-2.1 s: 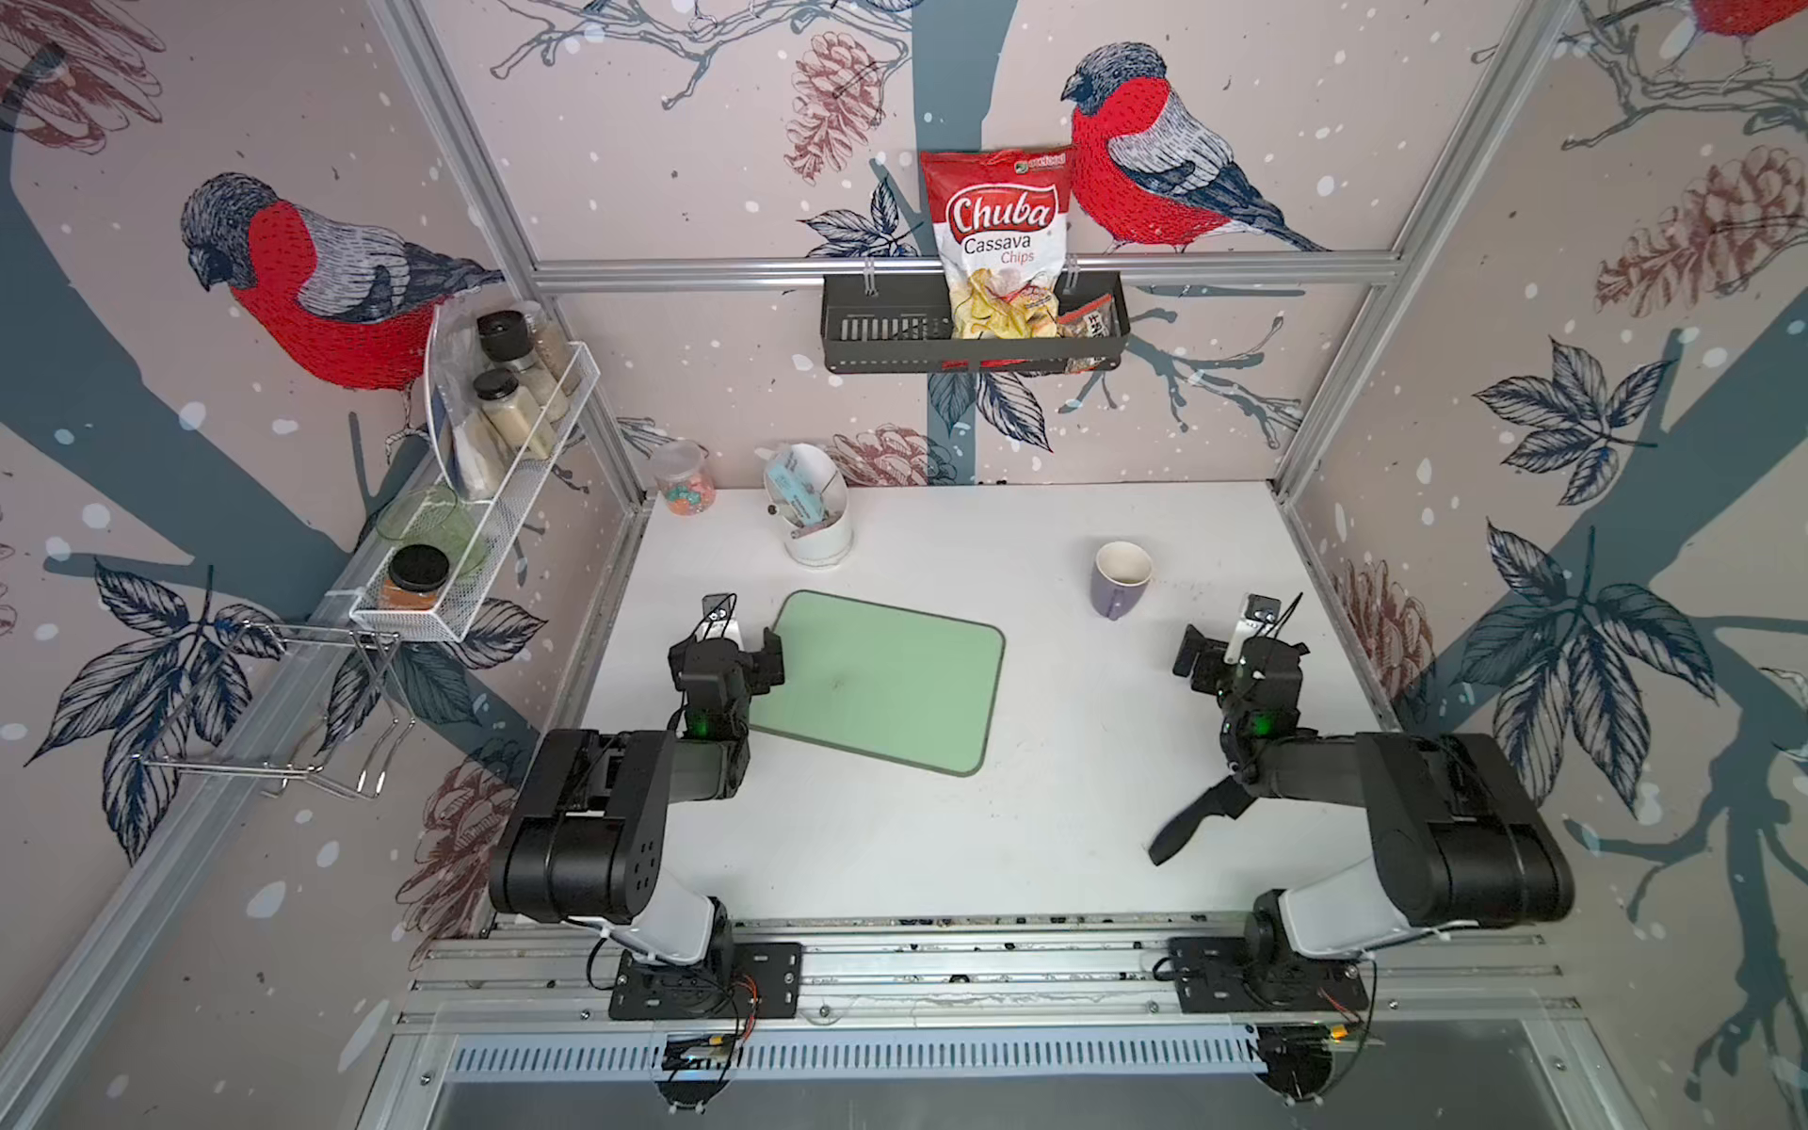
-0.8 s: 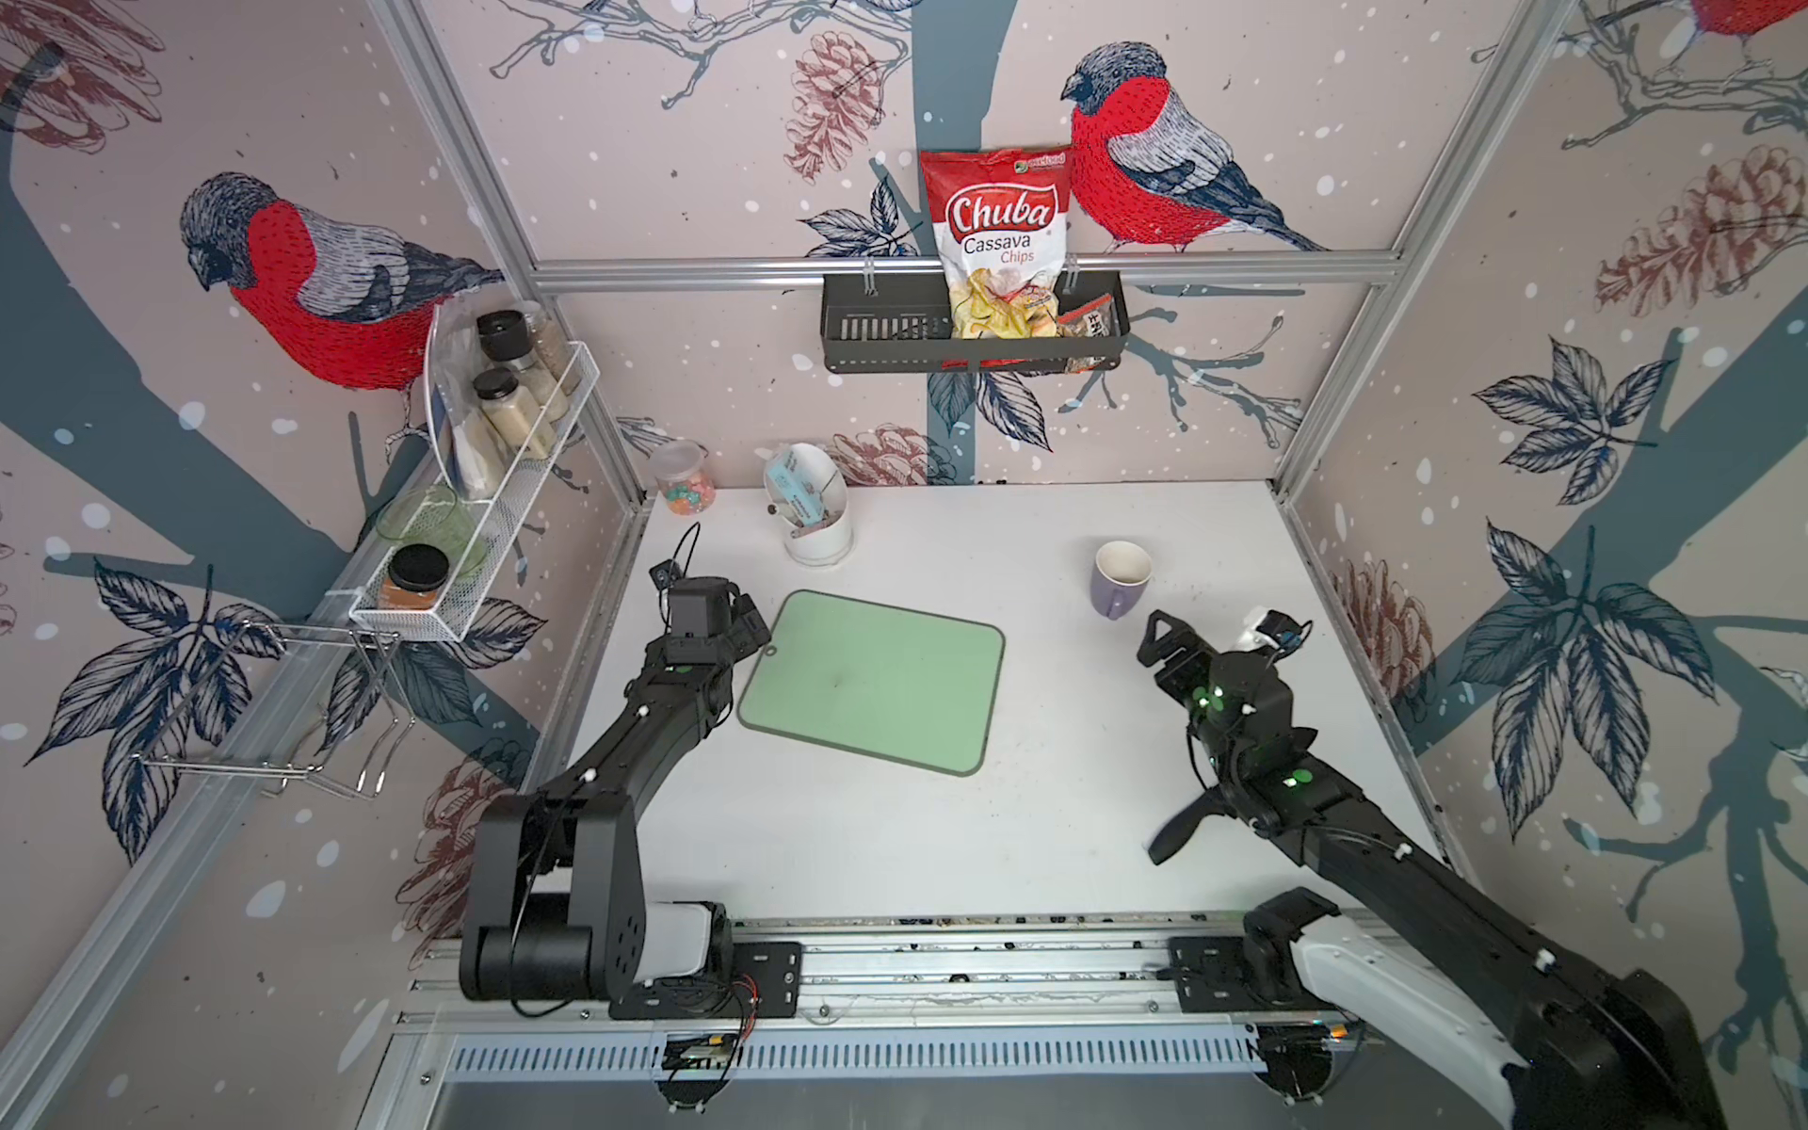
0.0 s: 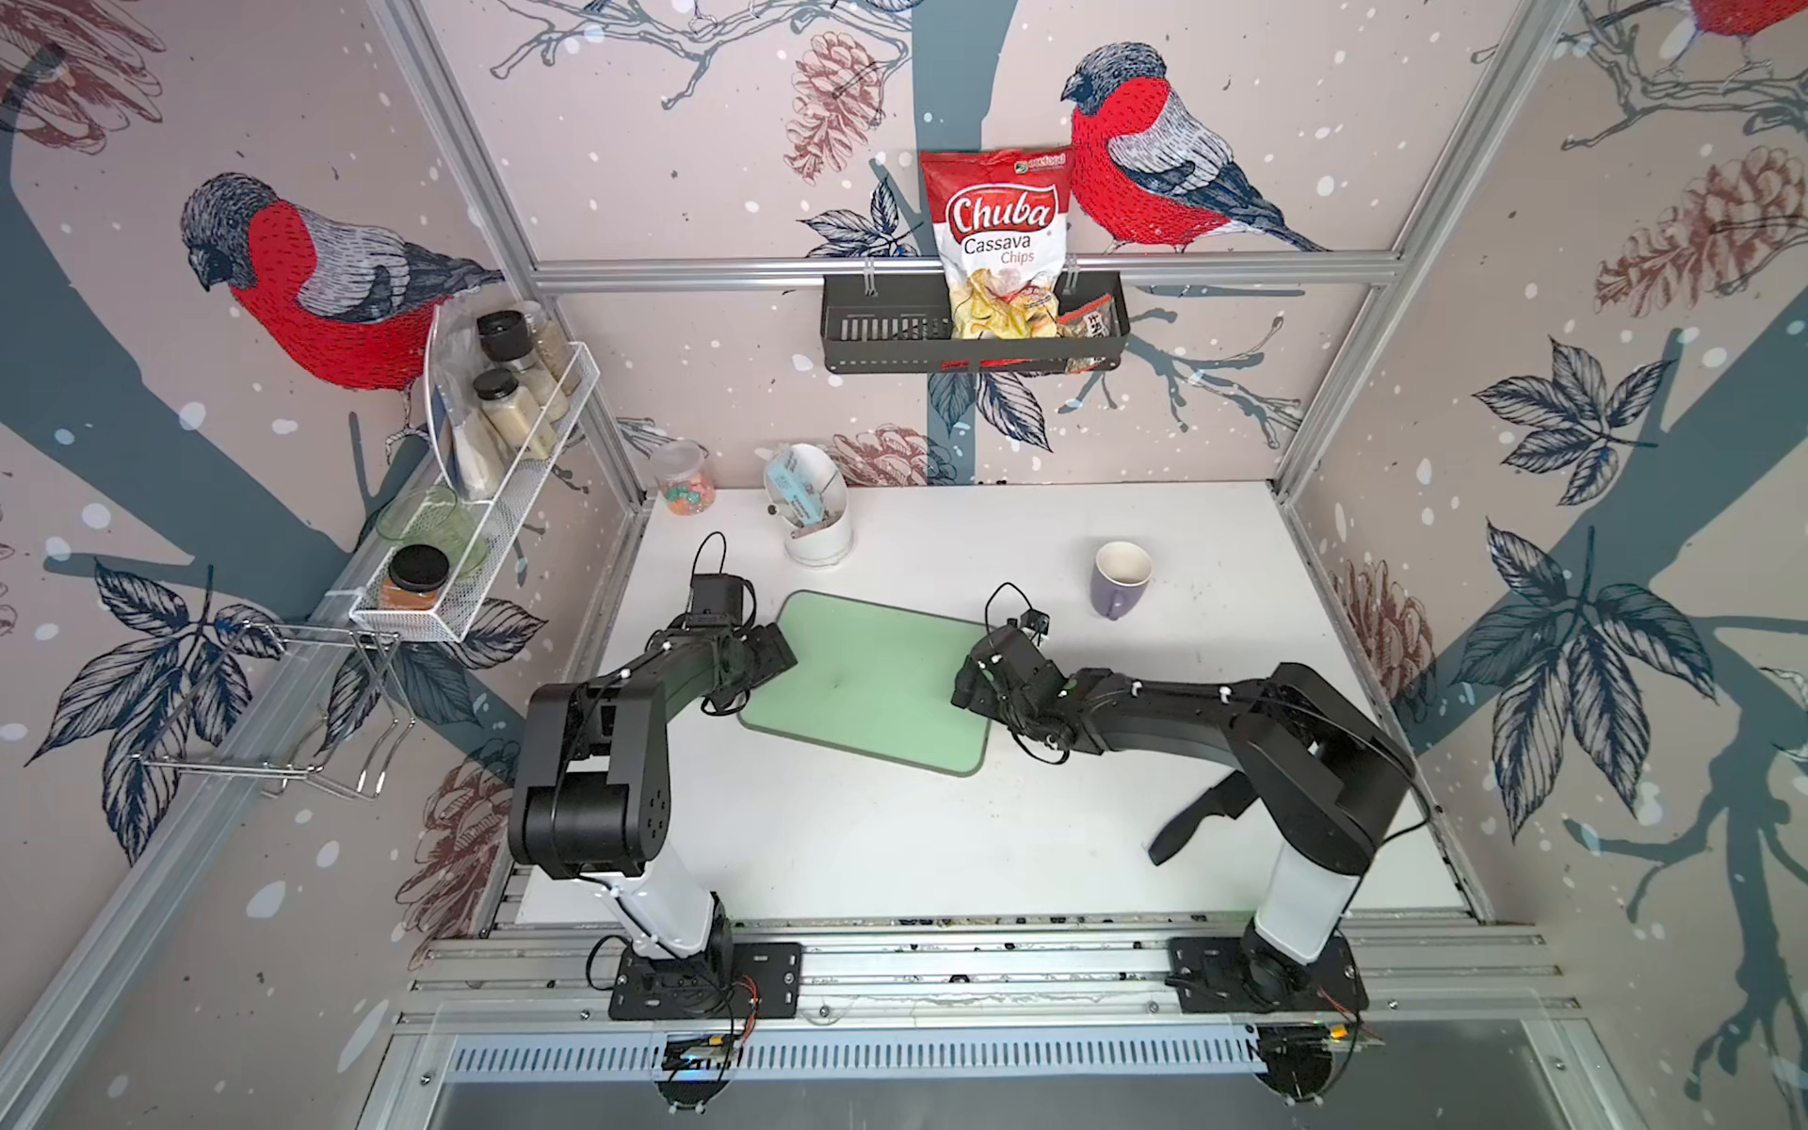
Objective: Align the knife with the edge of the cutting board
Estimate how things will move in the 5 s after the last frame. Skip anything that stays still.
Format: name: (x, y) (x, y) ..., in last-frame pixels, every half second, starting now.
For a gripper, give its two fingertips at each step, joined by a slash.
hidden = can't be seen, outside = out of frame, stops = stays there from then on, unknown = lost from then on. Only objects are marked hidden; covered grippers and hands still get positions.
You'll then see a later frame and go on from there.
green cutting board: (873, 681) (927, 658) (966, 648) (963, 653) stops
black knife: (1235, 791) (1235, 791) (1235, 791) (1235, 791) (1235, 791) (1235, 791) (1235, 791) (1235, 791) (1228, 780) (1212, 754) (1183, 741)
left gripper: (774, 641)/(788, 664) (825, 636)/(836, 655) (862, 646)/(873, 666) (863, 654)/(873, 673) (855, 659)/(863, 679) (848, 664)/(856, 687) (825, 681)/(839, 713) (812, 699)/(829, 733) stops
right gripper: (960, 701)/(977, 667) (1006, 644)/(1020, 619) (1042, 620)/(1057, 598) (1047, 619)/(1060, 596) (1027, 635)/(1038, 608) (1059, 644)/(1074, 613) (1117, 693)/(1159, 695) (1142, 763)/(1216, 823) (1136, 771)/(1201, 824) (1158, 771)/(1186, 794) (1151, 763)/(1176, 777)

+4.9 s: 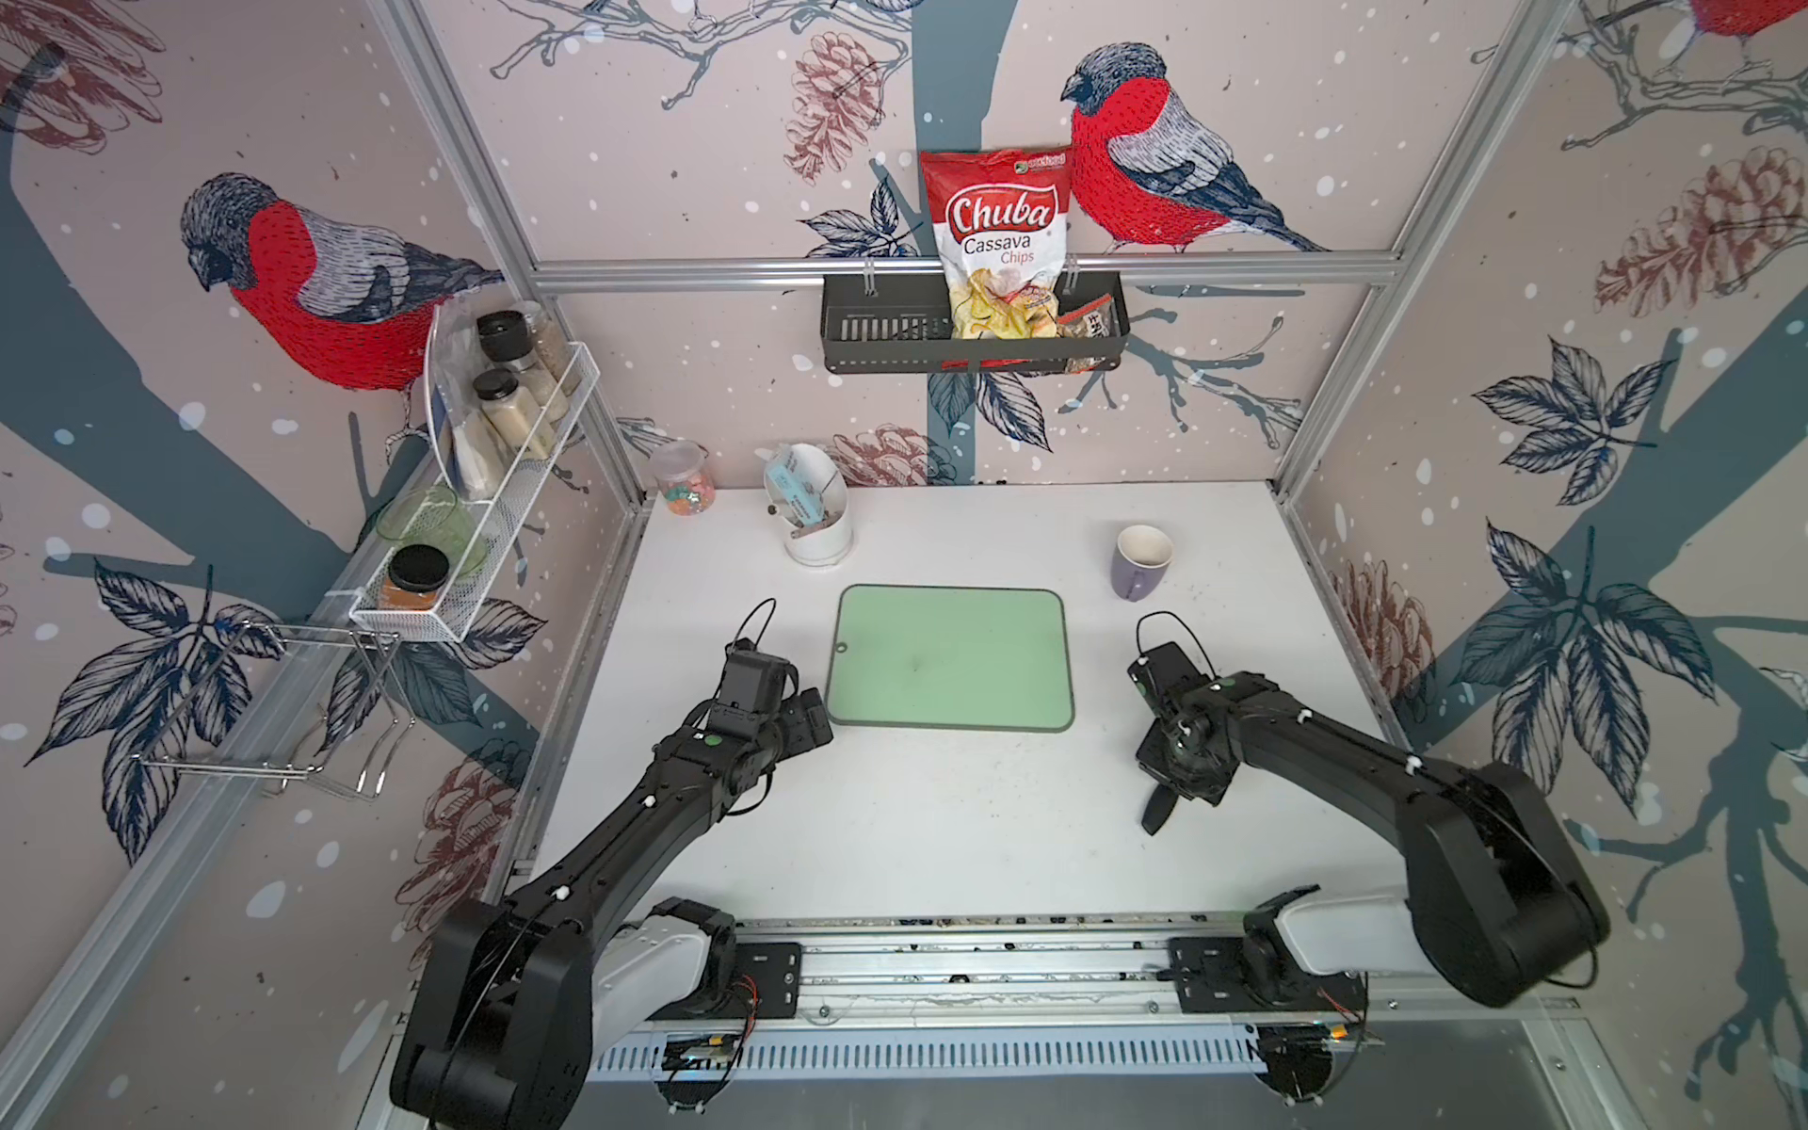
black knife: (1195, 743) (1138, 732) (1136, 726) (1130, 720) (1103, 715) (1118, 715) (1132, 713) (1135, 707) (1090, 681) (1085, 681) (1071, 684)
right gripper: (1161, 768)/(1186, 783) (1110, 740)/(1136, 754) (1110, 737)/(1133, 751) (1090, 751)/(1116, 766) (1086, 749)/(1108, 754) (1099, 751)/(1122, 756) (1111, 751)/(1133, 757) (1113, 750)/(1136, 756) (1074, 737)/(1096, 740) stops

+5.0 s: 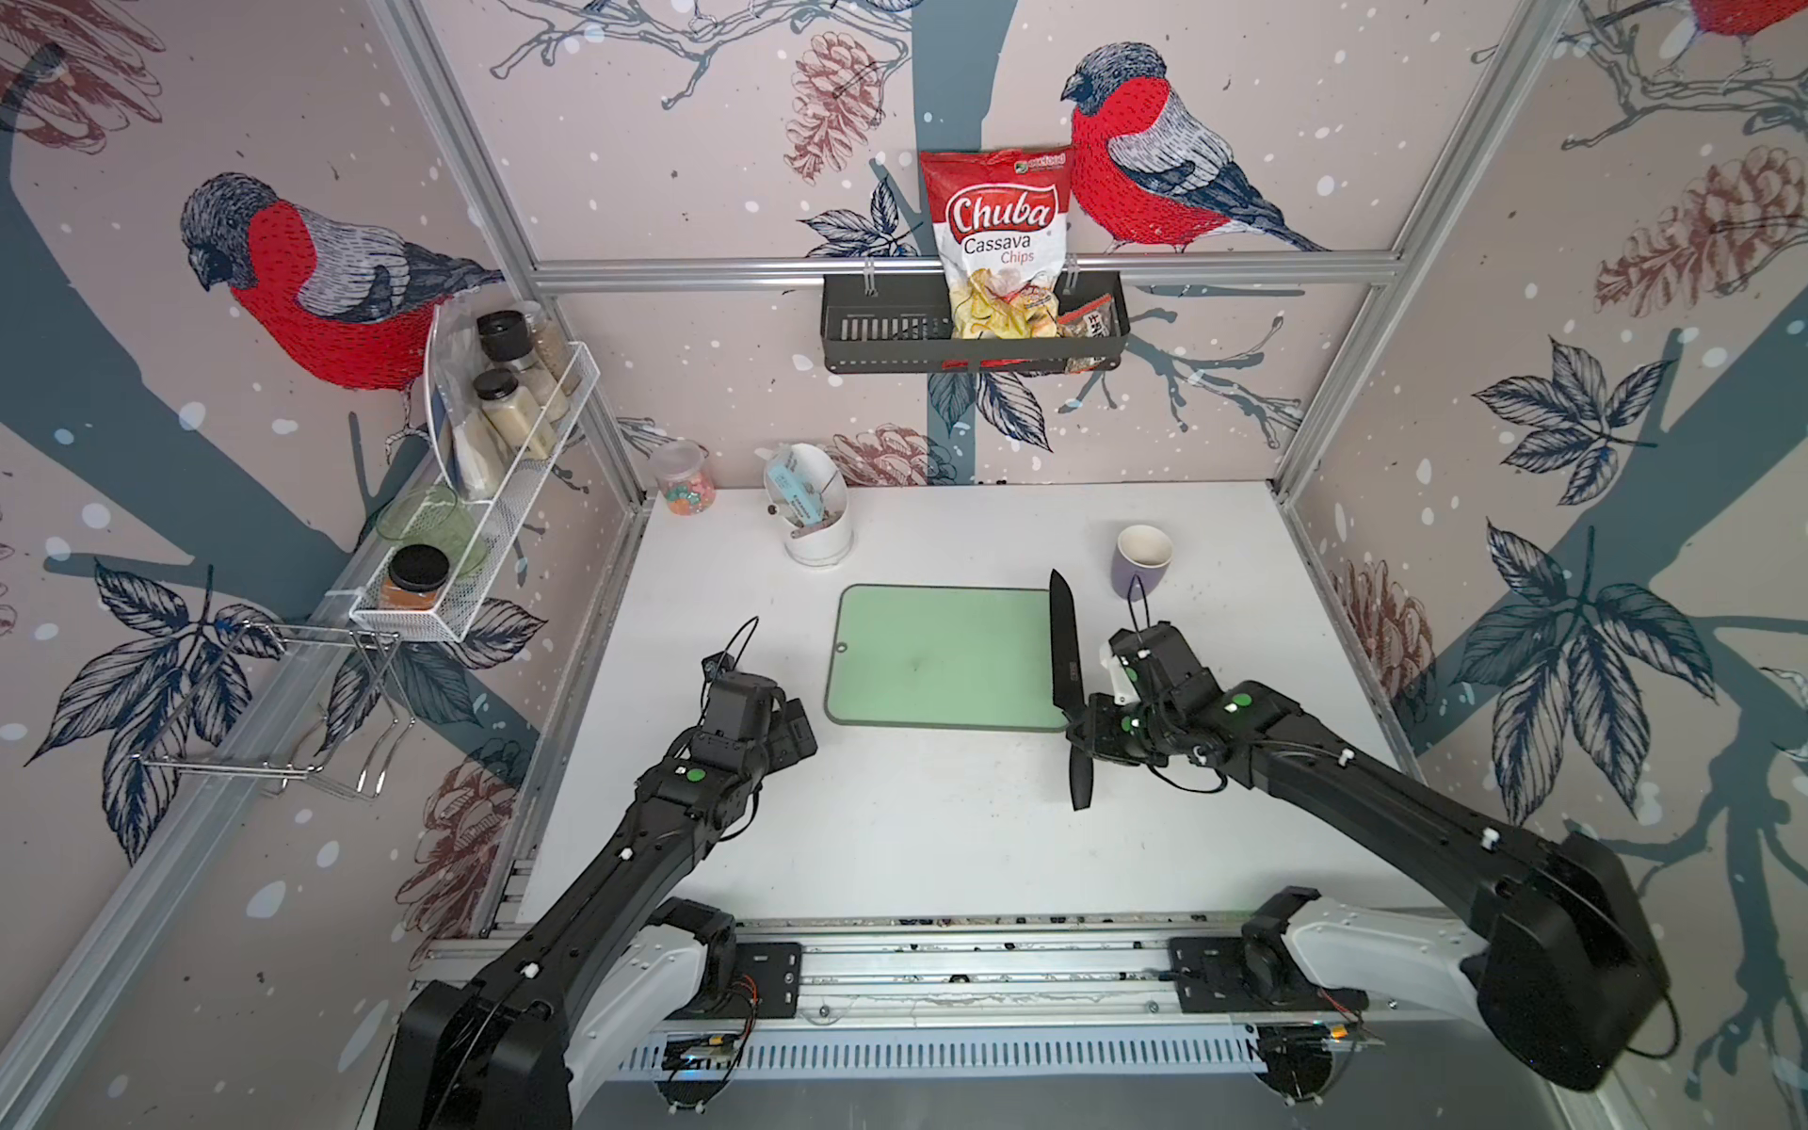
black knife: (1071, 684) (1096, 686) (1072, 685) (1054, 703) (1041, 713) (1037, 718) (1037, 718) (1022, 715) (1034, 715) (1033, 714) (1019, 709)
right gripper: (1071, 729)/(1082, 743) (1090, 726)/(1113, 732) (1047, 750)/(1067, 732) (1028, 769)/(1051, 749) (1014, 786)/(1037, 764) (1001, 798)/(1026, 778) (992, 801)/(1019, 784) (990, 795)/(1018, 779) (1013, 773)/(1038, 763) (1027, 762)/(1053, 759) (1016, 754)/(1039, 751)

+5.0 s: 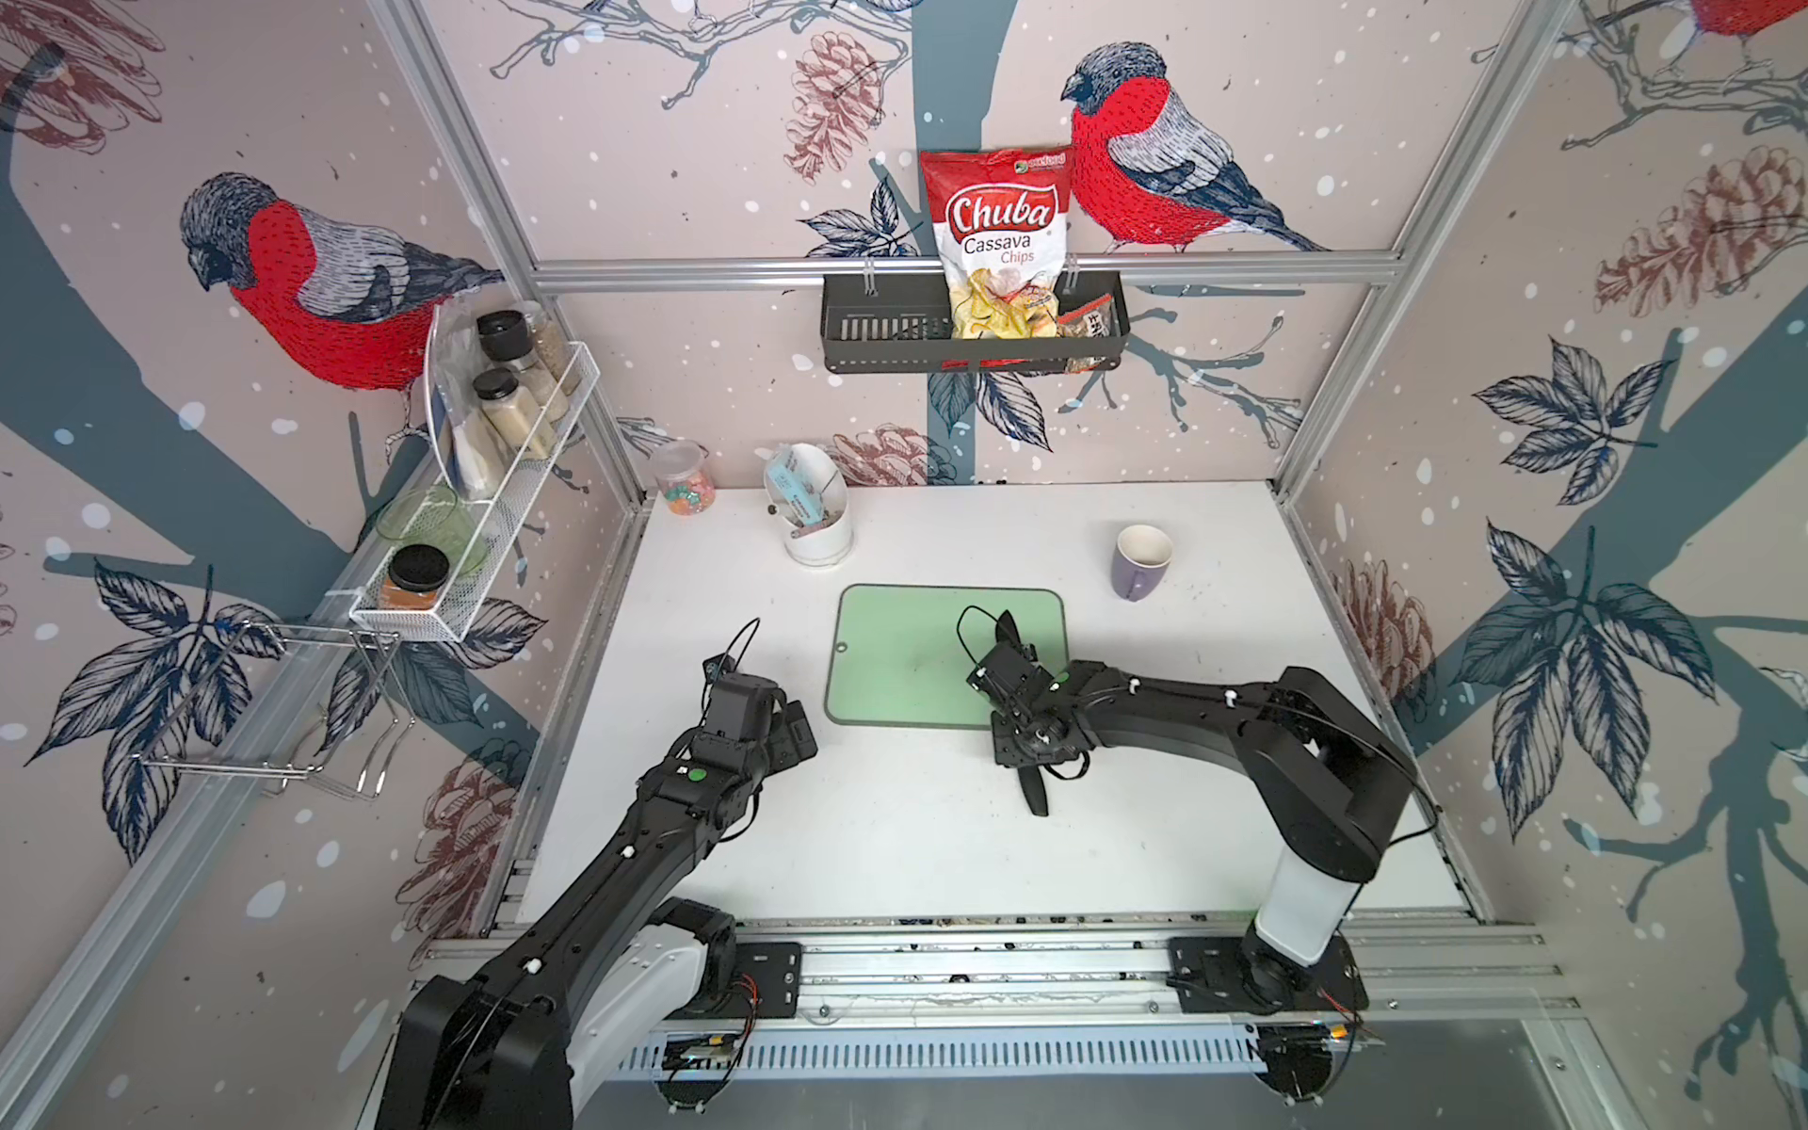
black knife: (1020, 709) (1010, 707) (1025, 716) (1048, 723) stops
right gripper: (1017, 754)/(1040, 751) (1007, 752)/(1030, 750) (1017, 761)/(1040, 758) (1036, 767)/(1058, 765) (1046, 766)/(1068, 763) (1047, 766)/(1070, 763) (1048, 766)/(1071, 763) (1040, 762)/(1063, 760) (1042, 760)/(1065, 757) (1040, 759)/(1068, 757) (1034, 745)/(1084, 743)

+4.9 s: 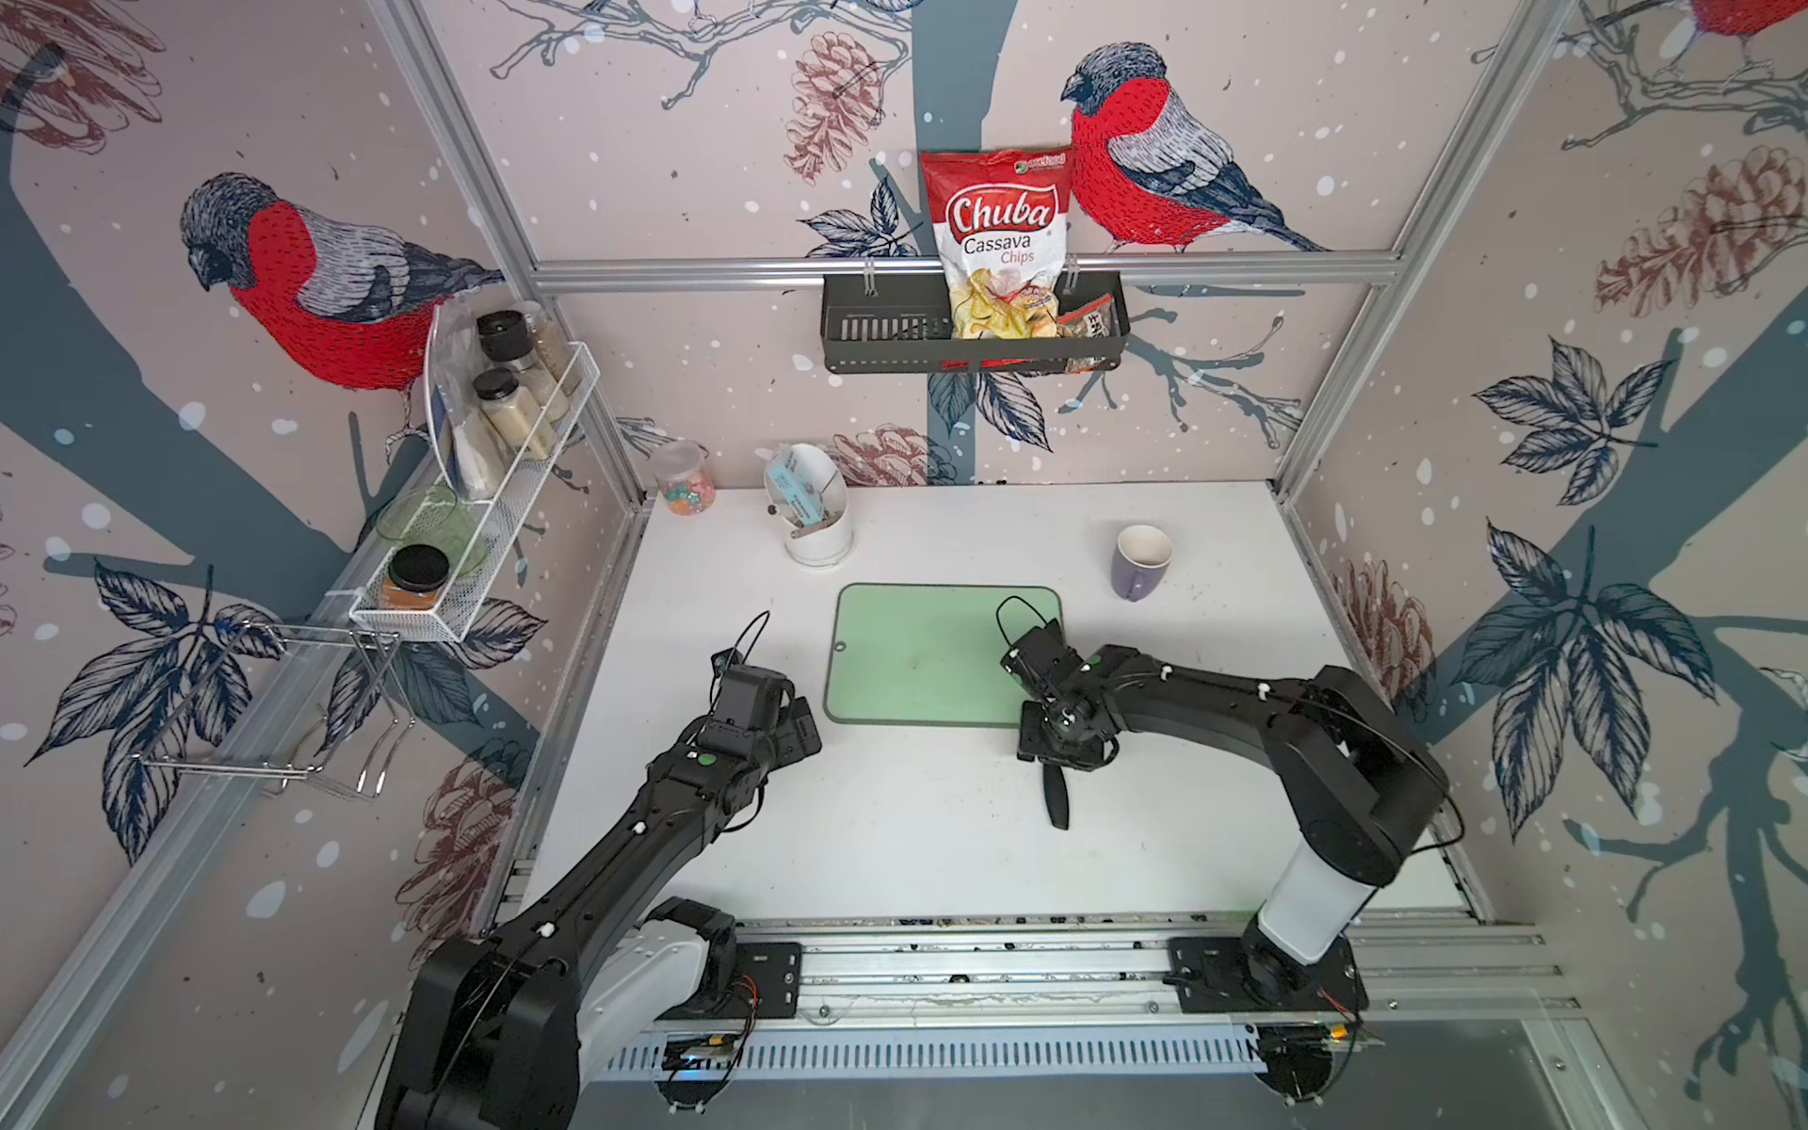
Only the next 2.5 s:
left gripper: (797, 709)/(816, 746) (765, 696)/(806, 727) (692, 671)/(776, 657) (692, 656)/(774, 647) (694, 641)/(771, 637) (692, 633)/(768, 630)
right gripper: (1028, 757)/(1079, 757) (1057, 699)/(1103, 686) (1199, 647)/(1271, 676) (1241, 652)/(1312, 693) (1227, 637)/(1299, 668) (1203, 619)/(1277, 636)

